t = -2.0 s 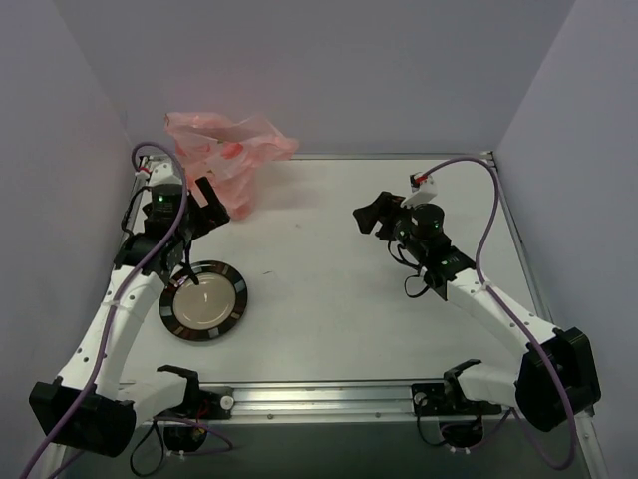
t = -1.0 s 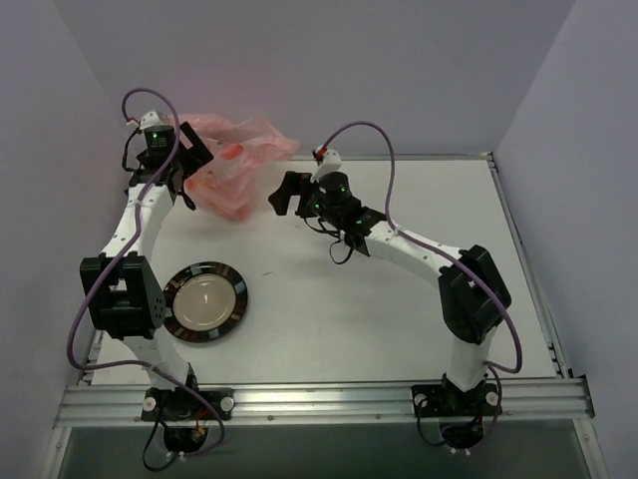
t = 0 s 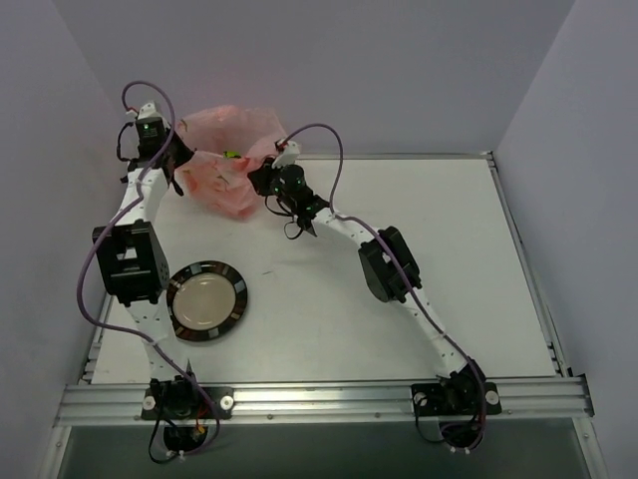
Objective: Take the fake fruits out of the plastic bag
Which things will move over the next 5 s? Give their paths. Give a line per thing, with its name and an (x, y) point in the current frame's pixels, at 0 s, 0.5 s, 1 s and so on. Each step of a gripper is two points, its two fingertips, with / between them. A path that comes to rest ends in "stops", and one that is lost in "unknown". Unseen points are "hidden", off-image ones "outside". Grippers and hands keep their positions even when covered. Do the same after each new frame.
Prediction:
pink plastic bag: (228, 160) (245, 200) (251, 217) (255, 216) (255, 215) (260, 215) (265, 214) (260, 208) (255, 210) (251, 219) (248, 217)
orange-yellow fake mango: hidden (237, 207) (261, 232) hidden hidden hidden (252, 225) (253, 226) (249, 226) (249, 227) (255, 229)
small green fake watermelon: (231, 160) (246, 194) hidden hidden hidden hidden (252, 207) (253, 209) (249, 209) (245, 209) (250, 206)
red fake berry sprig with leaves: hidden (213, 196) hidden hidden hidden hidden (228, 212) (227, 212) (228, 211) stops
robot's left gripper: (190, 147)/(190, 147) (193, 214)/(193, 214) (201, 245)/(215, 233) (237, 241)/(260, 238) (255, 245)/(273, 246) (254, 246)/(254, 246) (214, 193)/(214, 193) (209, 181)/(209, 181) (204, 177)/(204, 177) (207, 188)/(211, 185) (199, 201)/(220, 192)
robot's right gripper: (246, 174)/(246, 174) (284, 223)/(284, 223) (298, 258)/(298, 258) (302, 252)/(302, 252) (302, 250)/(302, 250) (306, 249)/(306, 249) (313, 246)/(329, 242) (301, 202)/(302, 201) (263, 248)/(263, 248) (260, 274)/(260, 274) (260, 256)/(260, 256)

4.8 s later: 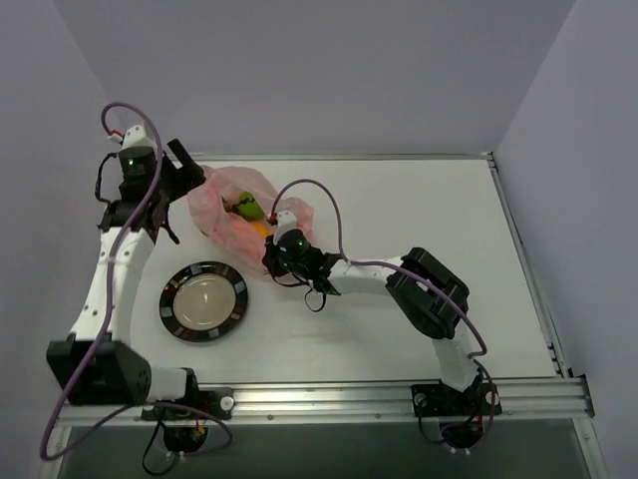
pink plastic bag: (247, 217) (249, 217) (249, 216) (257, 219) (266, 223) (265, 224) (261, 224) (257, 224) (256, 221) stops
robot's left gripper: (180, 180)/(205, 167) (235, 230)/(256, 222) (241, 228)/(260, 220) (241, 238)/(241, 238) (244, 228)/(247, 227) (260, 224)/(265, 222) (254, 228)/(267, 220) (240, 237)/(262, 222) (241, 220)/(262, 206) (257, 208)/(262, 205) (249, 228)/(262, 219)
robot's right gripper: (262, 262)/(262, 262) (265, 259)/(266, 258) (276, 223)/(279, 222) (291, 220)/(293, 219) (307, 232)/(309, 232) (304, 233)/(306, 233) stops

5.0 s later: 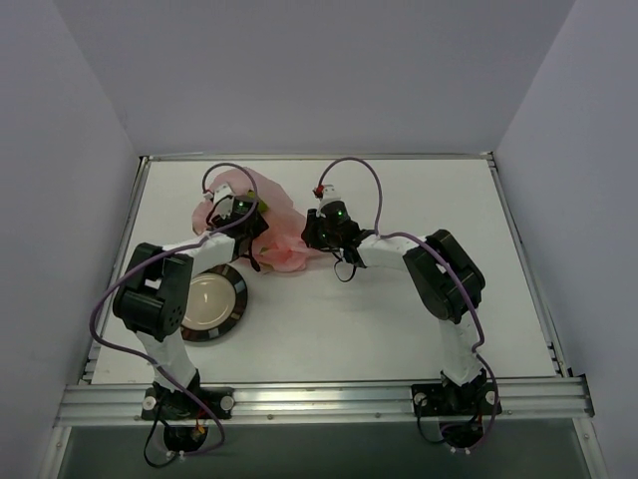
pink plastic bag: (254, 220) (250, 219) (248, 218) (246, 215) stops
orange-yellow fake mango: hidden hidden (245, 221) (244, 216) hidden (234, 207) (242, 203) (238, 218) (211, 284) (198, 301) (195, 294)
robot's left gripper: (248, 230)/(261, 221) (237, 232)/(257, 216) (235, 226)/(254, 208) (237, 221)/(252, 202) (237, 213)/(244, 202) (239, 217)/(246, 206) (242, 216)/(247, 206) (237, 231)/(245, 222) (197, 304)/(208, 293) (196, 301)/(207, 289) (214, 269)/(228, 260)
robot's right gripper: (302, 235)/(304, 235) (301, 235)/(304, 235) (298, 237)/(300, 237) (292, 240)/(294, 239) (290, 241)/(292, 240) (292, 241)/(294, 240) (293, 240)/(295, 239) (295, 238)/(297, 237) (297, 235)/(299, 235) (296, 233)/(302, 231) (289, 234)/(311, 229)

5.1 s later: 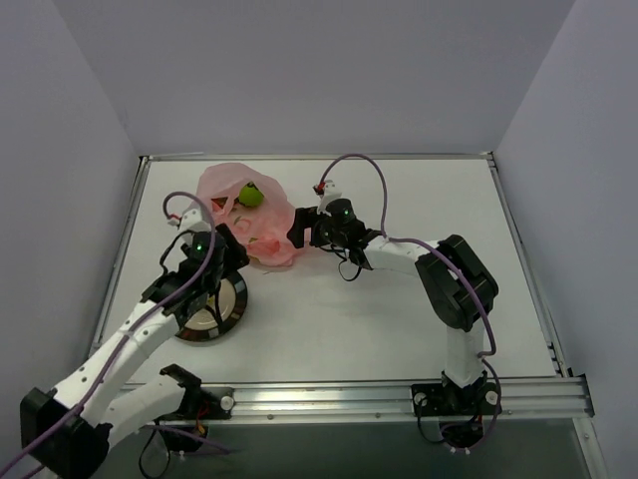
pink plastic bag: (245, 214) (243, 214) (251, 210) (250, 205) (246, 206) (246, 208) (250, 207) (251, 208) (253, 209) (255, 210) (258, 215)
small green fake watermelon: (251, 196) hidden hidden (251, 190) (249, 195) (254, 214) (239, 249) (223, 279) (221, 289) stops
robot's left gripper: (230, 256)/(246, 247) (248, 214)/(266, 207) (243, 198)/(271, 190) (239, 185)/(265, 178) (241, 191)/(264, 184) (247, 216)/(268, 205) (235, 237)/(258, 227) (210, 287)/(236, 274) (210, 286)/(240, 272) (216, 253)/(247, 240) (247, 215)/(267, 205)
robot's right gripper: (289, 234)/(311, 229) (287, 235)/(309, 230) (280, 235)/(306, 229) (286, 240)/(287, 240) (287, 243)/(287, 243) (287, 231)/(287, 231) (298, 232)/(298, 232) (302, 236)/(302, 236) (306, 249)/(306, 249) (296, 251)/(313, 246) (266, 251)/(277, 245)

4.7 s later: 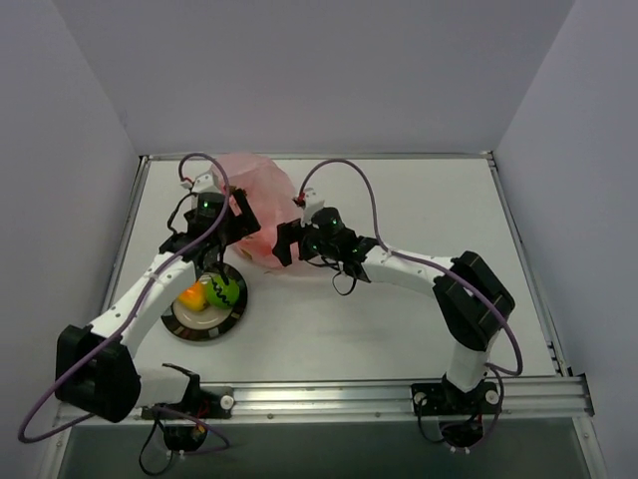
pink plastic bag: (255, 210) (261, 219) (261, 229) (261, 233) (261, 233) (260, 234) stops
red fake berry sprig with leaves: (234, 194) hidden hidden hidden hidden hidden (252, 204) stops
robot's left gripper: (229, 230)/(257, 217) (261, 213)/(271, 208) (259, 210)/(263, 208) (245, 205)/(260, 200) (252, 200)/(259, 197) (246, 202)/(257, 198) (245, 201)/(249, 199) (246, 202)/(246, 202) (253, 200)/(253, 200) (249, 188)/(255, 185) (247, 193)/(256, 189)
robot's right gripper: (274, 251)/(299, 240) (281, 268)/(281, 268) (270, 284)/(270, 284) (267, 295)/(267, 295) (267, 295)/(267, 295) (268, 294)/(268, 294) (272, 289)/(272, 289) stops

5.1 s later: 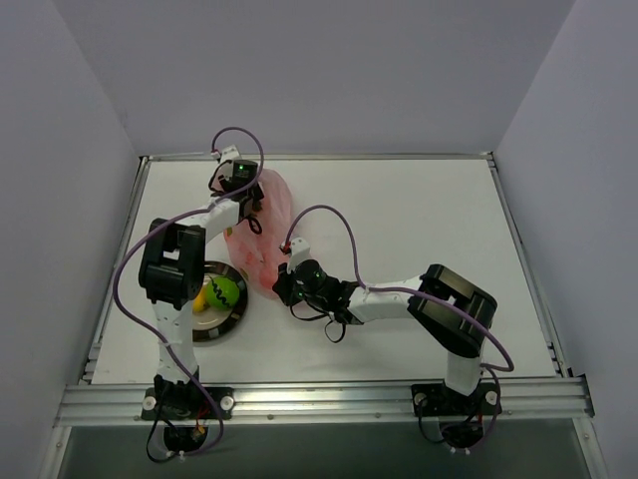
pink plastic bag: (256, 231) (257, 231) (258, 231) (259, 229) (266, 225) (269, 219) stops
red fake berry sprig with leaves: (253, 206) (253, 206) hidden hidden (263, 199) (272, 211) (232, 203) (199, 285) (194, 315) stops
robot's left gripper: (246, 193)/(255, 188) (246, 193)/(248, 192) (250, 207)/(257, 205) (254, 202)/(254, 202) (262, 198)/(262, 198) (277, 214)/(277, 214) (238, 197)/(238, 197) (196, 302)/(196, 302) (201, 317)/(202, 316) (183, 300)/(209, 278) (175, 250)/(206, 236)
robot's right gripper: (274, 288)/(274, 288) (273, 288)/(273, 288) (272, 287)/(272, 287) (272, 287)/(272, 287) (279, 278)/(279, 278) (284, 264)/(284, 264) (290, 256)/(290, 256) (289, 259)/(289, 259) (290, 261)/(290, 261) (291, 262)/(291, 262) (276, 244)/(306, 233)

